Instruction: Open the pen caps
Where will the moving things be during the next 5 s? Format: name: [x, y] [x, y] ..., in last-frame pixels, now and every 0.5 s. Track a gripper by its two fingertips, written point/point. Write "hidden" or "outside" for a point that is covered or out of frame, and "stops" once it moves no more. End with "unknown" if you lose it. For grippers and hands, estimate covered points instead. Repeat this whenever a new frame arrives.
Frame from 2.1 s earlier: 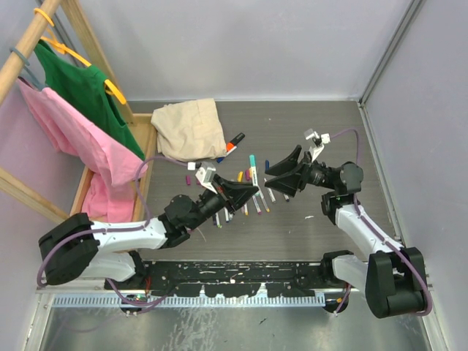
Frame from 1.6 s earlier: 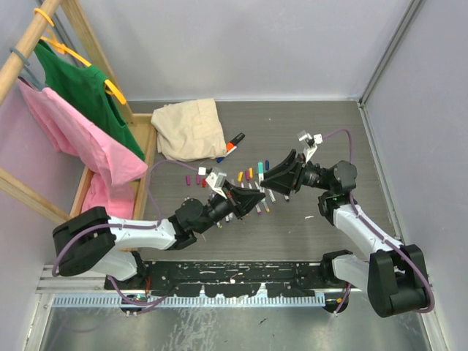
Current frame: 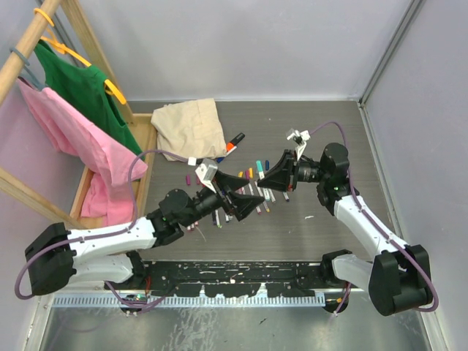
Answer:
white marker with teal end: [263, 183] [264, 187] [264, 187] [264, 186] [263, 183] [270, 175] [283, 169] [293, 171] [294, 180] [291, 183] [289, 183]
robot's left gripper: [249, 180]/[263, 196] [250, 172]/[258, 178] [262, 169]/[264, 171] [264, 170]/[264, 170] [253, 152]/[253, 152] [233, 119]/[233, 119] [233, 140]/[234, 141] [234, 153]/[235, 153] [236, 159]/[237, 159] [239, 163]/[239, 163] [245, 167]/[246, 166]
robot's right gripper: [257, 183]/[257, 181] [258, 187]/[258, 184] [258, 188]/[258, 186] [258, 188]/[258, 186] [257, 184]/[258, 182] [260, 180]/[261, 178] [281, 167]/[284, 165] [290, 171]/[294, 169] [289, 180]/[292, 179] stops

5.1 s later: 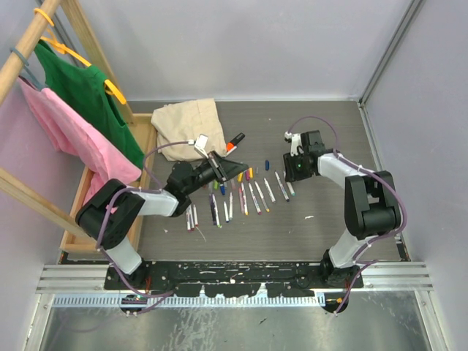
robot's left gripper: [247, 166]/[247, 166] [262, 162]/[263, 162] [273, 162]/[275, 162] [278, 164]/[279, 164] [275, 165]/[278, 165] [274, 163]/[280, 162] [269, 154]/[278, 154] [235, 144]/[250, 149] [231, 157]/[235, 160] [217, 155]/[225, 160] [219, 156]/[225, 160]
robot's right gripper: [287, 180]/[294, 178] [299, 157]/[307, 154] [306, 152]/[316, 149] [309, 149]/[320, 147] [309, 149]/[320, 147] [309, 149]/[320, 147] [308, 150]/[319, 148] [306, 151]/[316, 148] stops

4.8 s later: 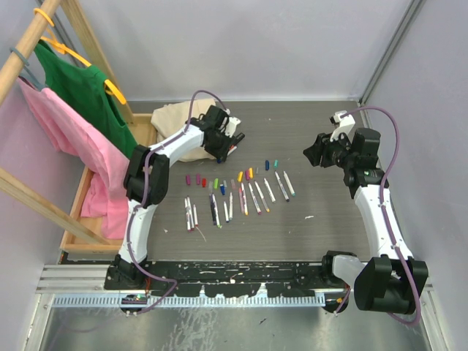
short white marker with blue tip: [230, 152] [230, 152] [230, 153] [233, 151] [241, 156] [254, 183] [263, 202] [265, 206] hidden hidden hidden
blue pen cap: [220, 159] hidden hidden hidden hidden hidden [253, 207] [254, 211] stops
robot's left gripper: [219, 156]/[225, 160] [220, 159]/[224, 161] [222, 162]/[224, 163] [223, 163]/[224, 163] [233, 168]/[234, 168] [247, 196]/[248, 197] [251, 210]/[252, 211] [253, 213]/[253, 213] stops
robot's right gripper: [305, 151]/[315, 148] [305, 151]/[315, 149] [304, 152]/[315, 149] [303, 152]/[313, 149] [291, 167]/[297, 160] [279, 195]/[280, 181] [271, 208]/[268, 194] [271, 207]/[267, 197] [270, 205]/[268, 199] stops

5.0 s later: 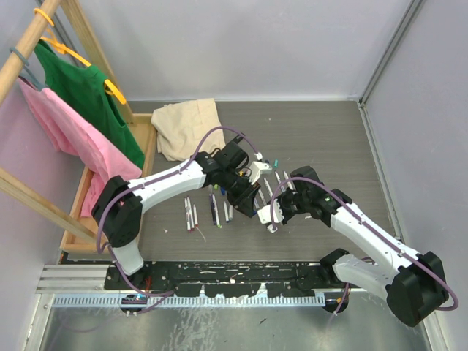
short white marker with blue tip: hidden [266, 208] [267, 206] [267, 200] [268, 194] [269, 189] [271, 184] [272, 177] [272, 175] [272, 173] [275, 171]
blue pen cap: [253, 213] [253, 212] [253, 209] [254, 201] [254, 193] [256, 186] [257, 180] [260, 169] [260, 165] [260, 163] [257, 160]
robot's left gripper: [252, 214]/[253, 216] [245, 207]/[251, 218] [228, 188]/[238, 200] [234, 176]/[242, 188] [238, 169]/[243, 178] [237, 168]/[242, 175] [238, 165]/[242, 172] [248, 163]/[254, 167] [264, 163]/[267, 164] [261, 159]/[264, 159] [261, 157]/[262, 157]
robot's right gripper: [270, 205]/[269, 202] [270, 205]/[269, 202] [271, 204]/[270, 201] [272, 198]/[272, 195] [272, 195]/[272, 192] [273, 193]/[273, 190] [273, 189]/[274, 186] [272, 184]/[273, 181] [270, 181]/[271, 179] stops

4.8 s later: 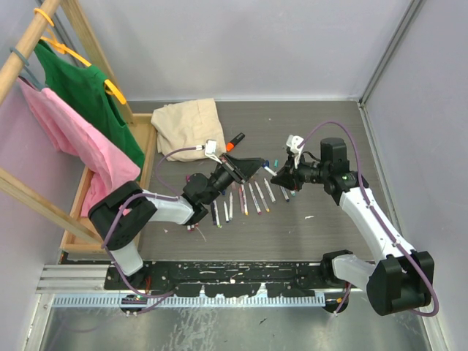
short white marker with blue tip: [272, 173] [281, 168] [291, 163] [299, 164] [300, 170] [297, 173] stops
blue pen cap: [260, 162] [251, 154] [241, 145] [237, 152] [242, 158] [254, 157] [268, 157] [279, 157] [284, 157] stops
robot's left gripper: [261, 158]/[262, 158] [256, 149]/[256, 149] [233, 132]/[234, 131] [238, 150]/[239, 149] [242, 154]/[243, 154] [254, 156]/[255, 155] [270, 158]/[272, 157] [280, 156]/[282, 155] [284, 157]/[286, 156] [284, 157]/[289, 155] [274, 153]/[283, 152]
robot's right gripper: [272, 179]/[273, 177] [272, 173]/[273, 170] [280, 172]/[282, 171] [300, 172]/[302, 171] [300, 176]/[303, 175] [297, 178]/[303, 178] [297, 177]/[307, 175] [305, 159]/[317, 156] [308, 156]/[321, 153] stops

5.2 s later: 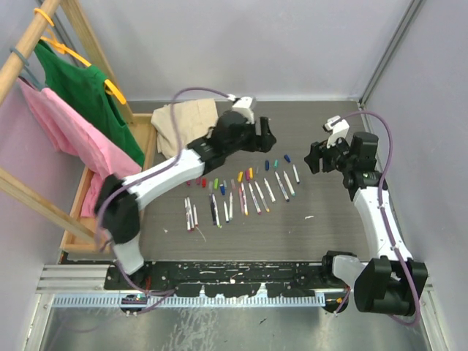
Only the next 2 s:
robot's left gripper: [256, 137]/[276, 140] [220, 142]/[241, 158] [180, 144]/[204, 161] [164, 147]/[189, 165] [162, 148]/[188, 165]
robot's right gripper: [306, 158]/[322, 151] [306, 150]/[330, 138] [315, 115]/[345, 99] [317, 108]/[345, 97] [316, 108]/[345, 97]

